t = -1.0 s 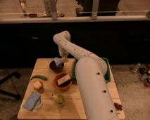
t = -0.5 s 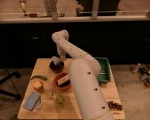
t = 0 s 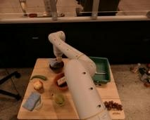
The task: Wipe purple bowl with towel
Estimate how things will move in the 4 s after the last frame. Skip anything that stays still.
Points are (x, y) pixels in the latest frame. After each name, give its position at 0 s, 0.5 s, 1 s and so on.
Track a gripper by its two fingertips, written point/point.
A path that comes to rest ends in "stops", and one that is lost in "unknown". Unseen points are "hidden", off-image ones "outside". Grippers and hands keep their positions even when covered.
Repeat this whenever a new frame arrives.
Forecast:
small grey-blue towel: (53, 63) (52, 66) (54, 65) (56, 64) (56, 64) (54, 64) (54, 64) (56, 64) (58, 64)
robot's right gripper: (59, 63)/(59, 62) (58, 66)/(58, 65) (61, 66)/(61, 66) (63, 65)/(63, 64) (62, 63)/(62, 62) (59, 63)/(59, 62) (58, 65)/(58, 64) (61, 65)/(60, 65) (64, 64)/(64, 63)

